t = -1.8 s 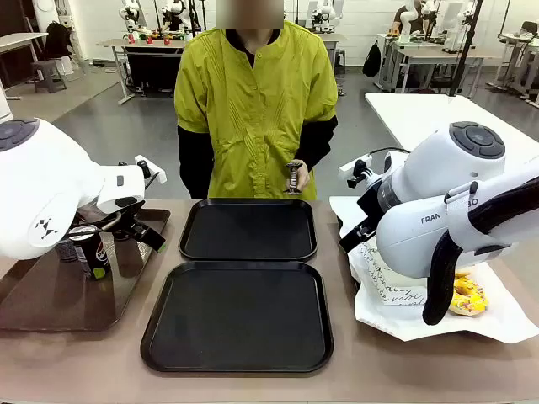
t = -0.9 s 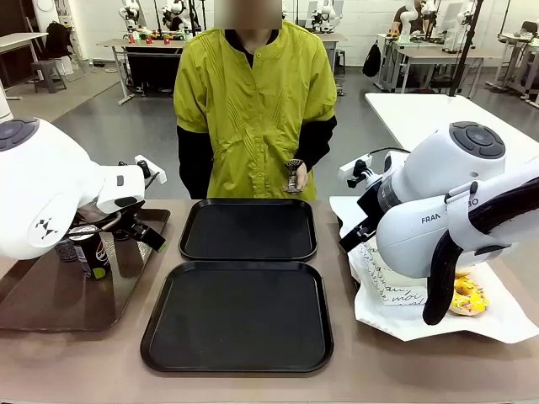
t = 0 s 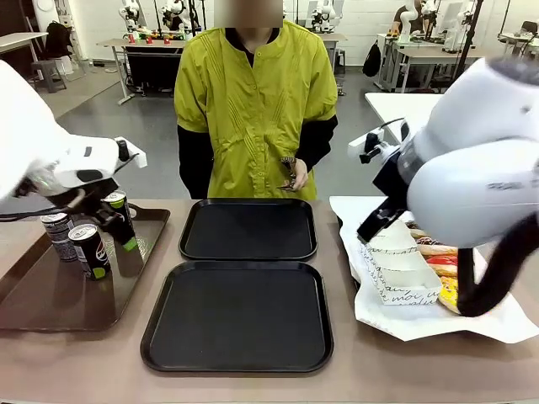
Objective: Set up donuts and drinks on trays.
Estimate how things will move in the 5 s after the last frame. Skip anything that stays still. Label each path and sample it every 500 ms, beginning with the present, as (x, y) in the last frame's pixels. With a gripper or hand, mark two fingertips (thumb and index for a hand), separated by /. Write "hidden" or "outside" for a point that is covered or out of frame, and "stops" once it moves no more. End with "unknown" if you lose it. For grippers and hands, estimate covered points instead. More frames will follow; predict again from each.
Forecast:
metal tongs: (289, 174) (288, 174) (289, 175) (289, 176) (289, 176) (291, 174) (295, 172) (334, 170) (422, 176) (461, 189) (452, 186)
hand on the left: outside outside outside outside outside outside outside outside (227, 194)/(220, 201) (249, 185)/(244, 192) (312, 197)/(308, 207)
hand on the right: (293, 166)/(293, 188) (292, 166)/(293, 189) (292, 167)/(294, 190) (292, 168)/(294, 190) (292, 168)/(294, 190) (294, 167)/(295, 189) (300, 166)/(299, 188) (341, 160)/(342, 181) (424, 164)/(434, 182) (458, 180)/(471, 195) (450, 178)/(462, 189)
robot's left gripper: (130, 248)/(105, 226) (88, 253)/(65, 228) (90, 254)/(68, 231) (57, 232)/(52, 246) outside outside outside outside outside (6, 190)/outside (52, 200)/(7, 202)
robot's right gripper: (394, 217)/(365, 240) (444, 224)/(412, 253) (437, 228)/(405, 248) (487, 232)/(478, 207) outside outside stops

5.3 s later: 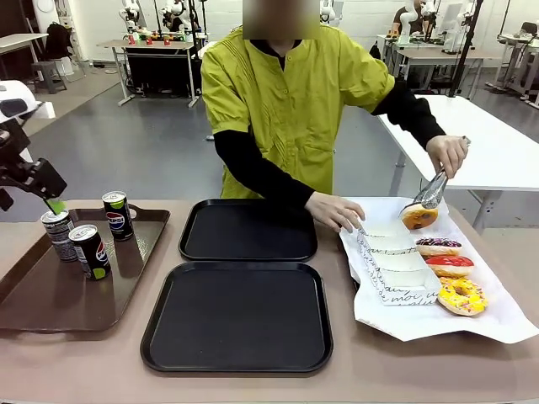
black Pepsi can: (90, 252) (90, 252) (90, 252) (90, 252) (90, 252) (90, 252) (90, 252) (90, 252) (88, 253) (64, 237) (47, 238)
chocolate glazed donut: (419, 216) (375, 192) (331, 168) (257, 174) (232, 182) (233, 216) (273, 309) (286, 332) stops
white paper box with script: (385, 234) (331, 219) (276, 205) (242, 197) (232, 197) (236, 232) (273, 321) (288, 341) stops
metal tongs: (439, 178) (397, 168) (356, 158) (299, 162) (282, 167) (310, 154) (320, 150) (319, 151) (306, 154) (298, 151) (305, 154)
hand on the left: (363, 215)/(360, 227) (313, 201)/(312, 215) (263, 186)/(265, 203) (229, 177)/(227, 192) (218, 176)/(213, 189) (216, 208)/(214, 226) (249, 289)/(245, 313) (246, 274)/(234, 296) (196, 199)/(190, 204) outside outside
hand on the right: (438, 169)/(451, 177) (401, 158)/(413, 169) (364, 148)/(375, 162) (309, 152)/(308, 167) (289, 158)/(289, 172) (316, 158)/(305, 174) (313, 149)/(314, 166) (312, 150)/(313, 167) (300, 152)/(300, 173) (293, 156)/(290, 170) (296, 155)/(300, 174)
robot's left gripper: (58, 212)/(11, 208) (64, 211)/(17, 208) (70, 212)/(24, 210) (96, 223)/(52, 224) (101, 231)/(57, 233) (106, 242)/(64, 243) (108, 242)/(67, 243) (96, 247)/(84, 247) (100, 246)/(75, 246) (82, 230)/(53, 228) (65, 230)/(33, 227)

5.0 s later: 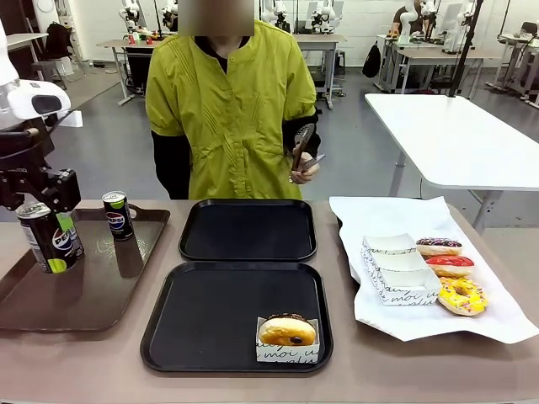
black Pepsi can: (47, 238) (99, 265) (151, 292) (196, 307) (200, 310) stops
purple sprinkled donut: (439, 247) (439, 247) (439, 247) (437, 247) (434, 243) (429, 212) (417, 169) (399, 152) (389, 147) (354, 145) (287, 144)
white paper box with script: (390, 250) (390, 250) (390, 250) (390, 250) (390, 250) (390, 250) (390, 250) (390, 250) (372, 230) (321, 198) (264, 191)
metal tongs: (305, 154) (375, 173) (446, 193) (483, 210) (472, 202) (445, 186) (410, 168) (388, 161) (379, 157) (355, 154) (311, 151)
hand on the left: outside outside outside outside outside outside (292, 190)/(290, 199) (366, 232)/(359, 240) (358, 224)/(352, 232) (310, 187)/(309, 199) (252, 176)/(250, 190)
hand on the right: (296, 155)/(300, 174) (369, 170)/(378, 189) (442, 184)/(457, 204) (477, 204)/(490, 223) (469, 194)/(482, 212) (440, 178)/(452, 193) (399, 163)/(410, 175) (373, 164)/(384, 174) (365, 163)/(376, 172) (348, 160)/(355, 170) (315, 151)/(316, 163)
robot's left gripper: (65, 230)/(33, 227) (95, 240)/(65, 237) (168, 287)/(141, 279) (214, 304)/(184, 293) (221, 302)/(183, 288) (220, 294)/(179, 280) (187, 258)/(140, 246) (169, 238)/(120, 229) (171, 240)/(122, 230) (112, 168)/(65, 168) (86, 178)/(40, 183)

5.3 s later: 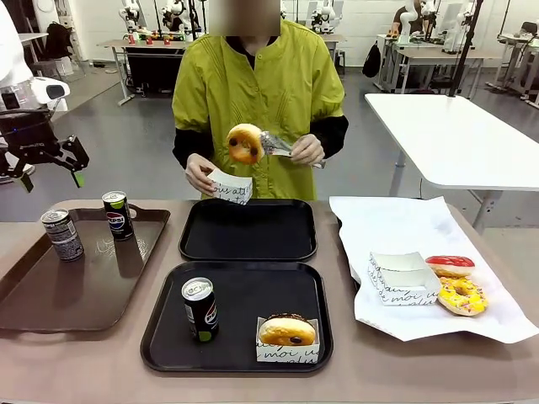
black Pepsi can: (62, 236) (62, 236) (62, 236) (62, 236) (62, 236) (62, 236) (62, 236) (61, 236) (59, 236) (47, 230) (28, 213)
purple sprinkled donut: (246, 144) (234, 165) (239, 181) (268, 216) (282, 231) stops
white paper box with script: (229, 187) (233, 184) (241, 193) (270, 226) (284, 242) stops
metal tongs: (285, 149) (278, 156) (314, 152) (335, 153) (338, 155) (324, 158) (312, 161) (352, 171) (405, 182) (456, 199) (485, 216)
hand on the left: (217, 169)/(214, 184) (217, 165)/(216, 179) (224, 174)/(224, 188) (252, 209)/(253, 224) (249, 196)/(249, 209) outside outside outside outside outside outside
hand on the right: (296, 146)/(292, 158) (285, 144)/(280, 158) (311, 150)/(310, 168) (328, 151)/(330, 169) (331, 151)/(332, 170) (316, 156)/(314, 174) (305, 155)/(303, 174) (346, 161)/(352, 178) (399, 169)/(416, 183) (451, 186)/(472, 201) (479, 207)/(496, 228)
robot's left gripper: (79, 186)/(32, 191) (79, 186)/(32, 190) (74, 187)/(28, 191) (66, 198)/(24, 199) (68, 211)/(28, 211) (72, 220)/(33, 219) (74, 229)/(36, 228) (71, 231)/(43, 231) (70, 232)/(46, 231) (63, 228)/(38, 227) (34, 206)/(5, 205)

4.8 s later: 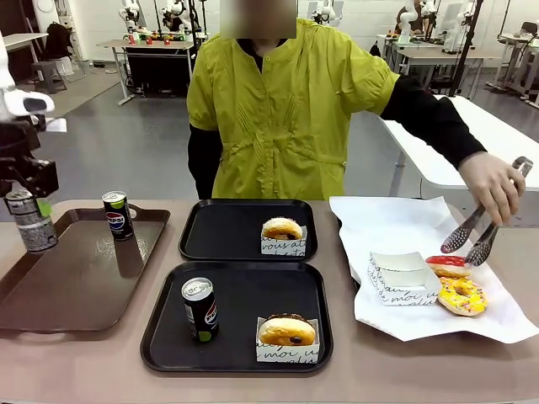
black Pepsi can: (31, 221) (23, 201) (25, 207) (88, 218) (128, 227) (75, 230) (22, 233) (43, 225) (82, 214) (136, 208) (93, 213)
red glazed donut: (450, 266) (446, 263) (440, 248) (411, 188) (384, 139) (362, 132) (340, 125) (294, 138) (241, 155) (231, 166) (259, 189)
white paper box with script: (399, 269) (399, 269) (399, 269) (399, 269) (389, 261) (337, 221) (285, 180) (257, 175) (235, 178) (233, 181) (260, 200)
metal tongs: (485, 215) (485, 219) (467, 204) (419, 177) (378, 154) (364, 151) (351, 149) (320, 150) (285, 152) (286, 148) (319, 141)
hand on the left: outside outside (225, 192)/(216, 198) (302, 216)/(292, 225) (355, 230)/(344, 242) (309, 199)/(304, 213) (264, 169)/(263, 185) (239, 161)/(239, 177) (218, 159)/(219, 174) (215, 164)/(216, 176) (243, 186)/(243, 198)
hand on the right: (480, 205)/(499, 224) (478, 211)/(491, 233) (464, 193)/(481, 209) (412, 173)/(424, 185) (368, 157)/(377, 166) (359, 153)/(365, 165) (350, 150)/(353, 164) (322, 146)/(321, 161) (290, 143)/(285, 157) (295, 146)/(291, 157) (318, 141)/(320, 152)
robot's left gripper: (43, 215)/(16, 214) (34, 195)/(3, 195) (36, 200)/(6, 200) (113, 210)/(87, 205) (142, 226)/(119, 220) (11, 224)/outside (13, 225)/outside (15, 225)/outside (82, 214)/(61, 206) (147, 207)/(128, 198) (171, 214)/(152, 205)

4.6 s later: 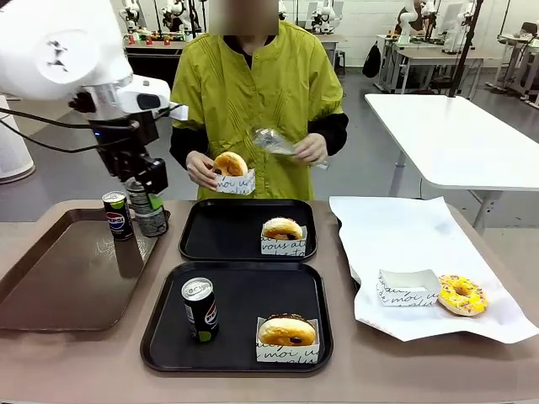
black Pepsi can: (147, 207) (79, 214) (31, 219) (18, 222) (16, 223) (16, 223) (54, 210) (115, 205) (129, 205) (163, 203) (114, 200)
red glazed donut: (231, 168) (265, 194) (286, 210) (286, 211) (286, 211) (286, 211) (286, 211) (286, 211) (286, 211) (286, 211) hidden
yellow sprinkled donut: (462, 295) (462, 295) (462, 295) (462, 295) (462, 295) (462, 295) (462, 295) (462, 297) (461, 297) (458, 289) (446, 265)
white paper box with script: (233, 181) (267, 205) (287, 220) stops
metal tongs: (288, 147) (327, 139) (346, 135) (335, 143) (331, 151) (345, 168) (409, 215) (439, 243) (441, 250) (439, 245) (430, 231)
hand on the left: (216, 165)/(216, 177) (249, 192)/(250, 204) (247, 197)/(246, 207) (209, 188)/(205, 194) (204, 199)/(197, 203) outside outside (221, 185)/(216, 194) (243, 173)/(237, 184) (276, 193)/(272, 205) (374, 255)/(367, 266)
hand on the right: (297, 146)/(294, 157) (323, 140)/(327, 151) (334, 138)/(343, 149) (323, 143)/(332, 158) (318, 149)/(326, 166) (331, 160)/(348, 179) (393, 202)/(412, 211) (420, 228)/(434, 241) (420, 234)/(433, 249) (431, 233)/(427, 245) (428, 221)/(414, 227)
robot's left gripper: (156, 207)/(137, 198) (157, 218)/(138, 209) (15, 216)/outside (16, 216)/(2, 202) (14, 216)/outside (14, 216)/outside (44, 210)/(30, 196) (123, 204)/(109, 191) (136, 205)/(121, 193) (169, 204)/(154, 192) (124, 197)/(114, 185)

